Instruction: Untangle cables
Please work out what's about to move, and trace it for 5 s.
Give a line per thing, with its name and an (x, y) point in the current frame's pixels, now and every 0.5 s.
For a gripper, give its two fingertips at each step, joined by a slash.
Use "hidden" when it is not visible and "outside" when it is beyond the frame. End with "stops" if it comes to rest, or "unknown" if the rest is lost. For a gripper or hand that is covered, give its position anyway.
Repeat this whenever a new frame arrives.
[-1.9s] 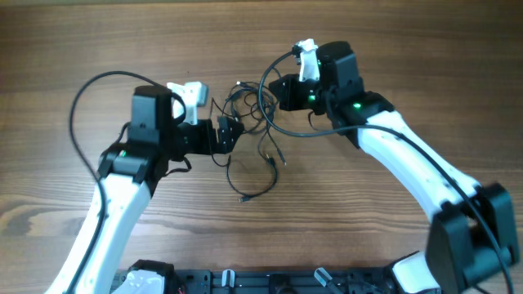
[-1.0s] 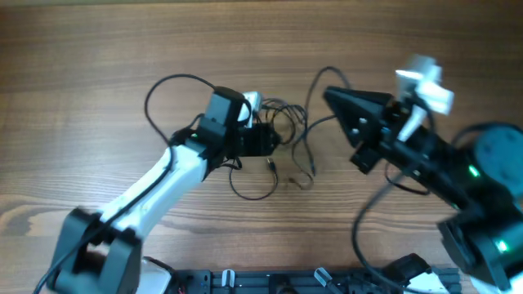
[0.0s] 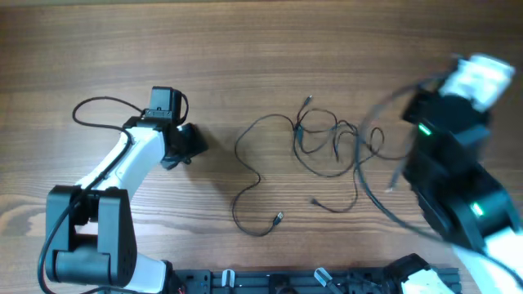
thick black cable: (360, 143) (345, 150) (337, 154) (325, 151) (297, 145) (284, 144) (282, 145) (284, 146) (317, 145) (370, 143) (345, 151)
thin black cable: (337, 159) (337, 161) (337, 162) (330, 160) (313, 157) (304, 155) (301, 156) (301, 161) (300, 168) (298, 176) (296, 177)
black USB cable: (274, 159) (274, 159) (274, 159) (269, 159) (257, 159) (250, 161) (250, 162) (250, 163) (245, 166) (238, 169) (234, 170)
robot's left gripper: (181, 157)/(203, 145) (216, 149)/(243, 134) (231, 138)/(261, 127) (227, 144)/(258, 130) (221, 144)/(253, 128) (233, 128)/(253, 120) (245, 117)/(280, 122) (234, 103)/(266, 122) (262, 145)/(271, 155) (254, 146)/(266, 158) (251, 143)/(266, 154)
robot's right gripper: (445, 72)/(450, 73) (337, 76)/(380, 86) (345, 108)/(367, 118) (313, 131)/(326, 140) (266, 118)/(266, 118) (260, 122)/(261, 122) (259, 128)/(259, 128) (263, 124)/(263, 124) (357, 27)/(358, 27) outside (482, 90)/(502, 119)

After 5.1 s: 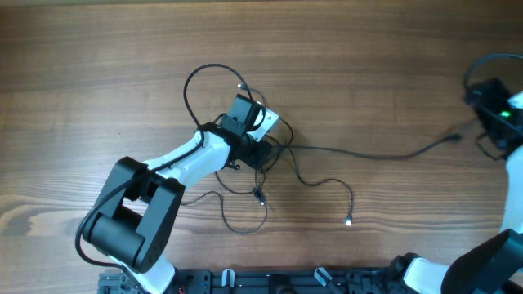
thick black cable: (339, 152) (331, 150) (319, 151) (319, 151) (322, 144) (332, 124) (403, 88) (478, 103) (502, 146) (499, 162) (493, 151)
black USB cable: (234, 170) (234, 170) (234, 170) (234, 170) (234, 170) (234, 169) (229, 169) (221, 170) stops
robot's left gripper: (251, 143)/(267, 154) (250, 140)/(269, 153) (249, 139)/(270, 153) (249, 139)/(270, 153) (251, 139)/(272, 153) (252, 140)/(272, 153) (232, 147)/(255, 161) (220, 145)/(248, 159) (223, 141)/(253, 155) (228, 139)/(258, 151) (239, 140)/(270, 154)
robot's right gripper: (464, 87)/(488, 119) (379, 114)/(401, 137) (369, 140)/(383, 157) (369, 120)/(392, 151) (366, 150)/(379, 181) (368, 123)/(368, 124) outside outside outside outside outside

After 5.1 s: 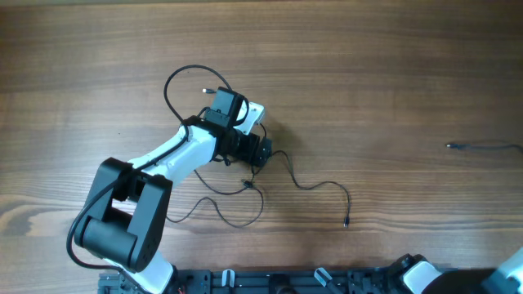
thick black cable: (492, 148) (486, 158) (486, 158) (486, 159) (484, 159) (484, 161) (478, 148) (478, 148) (478, 148) (478, 148) (500, 134)
robot's left gripper: (241, 142)/(271, 155) (250, 146)/(278, 158) (250, 147)/(279, 159) (250, 147)/(279, 159) (251, 145)/(280, 157) stops
robot's right gripper: outside (476, 106)/(498, 141) outside outside (521, 158)/outside outside outside (504, 112)/outside (476, 139)/(486, 148) (480, 149)/(480, 149) outside

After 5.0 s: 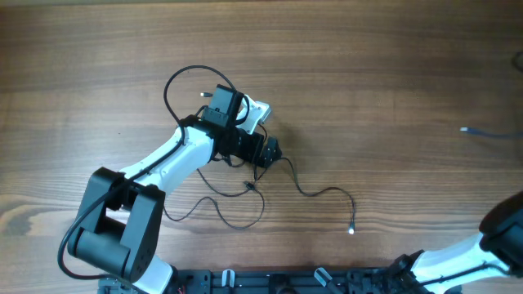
thick black cable: (497, 134) hidden hidden hidden (508, 132) (508, 132) (508, 137) stops
thin black cable: (293, 182) (293, 182) (293, 182) (293, 182) (293, 182) (293, 182) (293, 182) (293, 182) (289, 177) (286, 172) (281, 168)
robot's left gripper: (252, 142)/(280, 155) (252, 142)/(281, 155) (252, 142)/(281, 155) (252, 143)/(281, 155) (252, 142)/(281, 154) (252, 142)/(281, 153) (251, 142)/(281, 152) (253, 137)/(283, 144) (187, 96)/(226, 89) (140, 130)/(178, 110) (154, 137)/(190, 117)
robot's right gripper: outside outside outside outside outside outside (519, 137)/(519, 137) (518, 106)/outside (380, 96)/(405, 114) (265, 155)/(294, 175) (266, 157)/(274, 168)

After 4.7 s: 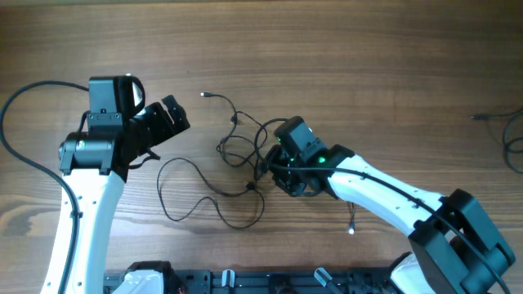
thin black cable: (286, 172) (277, 164) (288, 134) (301, 118) (303, 122) (303, 122) (330, 103) (386, 94) (387, 96) (409, 76) (431, 57)
black USB cable: (219, 171) (219, 171) (236, 165) (250, 160) (253, 159) (254, 160) (250, 164) (236, 160) (219, 158) (223, 151) (232, 146)
robot's left gripper: (147, 132)/(184, 112) (156, 144)/(192, 124) (180, 163)/(212, 142) (201, 172)/(229, 151) (219, 194)/(249, 169) (215, 196)/(231, 170) (207, 195)/(207, 195) (159, 197)/(159, 197) (130, 206)/(130, 206) (134, 156)/(134, 156) (189, 140)/(189, 140)
robot's right gripper: (260, 165)/(276, 180) (262, 152)/(262, 153) (276, 104)/(276, 104) (302, 86)/(302, 86) (310, 94)/(310, 94) (314, 101)/(315, 101) (400, 38)/(401, 38) outside outside outside outside

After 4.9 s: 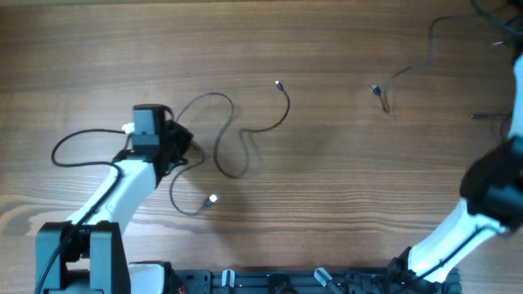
thin black cable: (433, 56) (423, 61) (421, 65) (421, 68) (421, 69) (447, 57) (473, 48) (470, 60) stops
black USB cable: (230, 145) (238, 149) (239, 150) (239, 151) (239, 151) (239, 151) (239, 151) (239, 151) (246, 144) (260, 135) (259, 137)
robot's left gripper: (183, 138)/(183, 138) (194, 147)/(194, 147) (194, 146)/(194, 146) (194, 146)/(194, 146) (191, 146)/(193, 144) (191, 146)/(192, 144) (191, 146)/(191, 145) (191, 146)/(191, 146) (212, 116)/(212, 116) (204, 125)/(227, 101) (147, 143)/(163, 111)
robot's right gripper: outside (449, 15)/(469, 21) (432, 18)/(468, 33) (365, 40)/(398, 48) (366, 57)/(377, 66) outside (472, 12)/(473, 13) (448, 2)/(471, 27) (405, 42)/(427, 64) (295, 77)/(325, 85) (257, 121)/(292, 137)

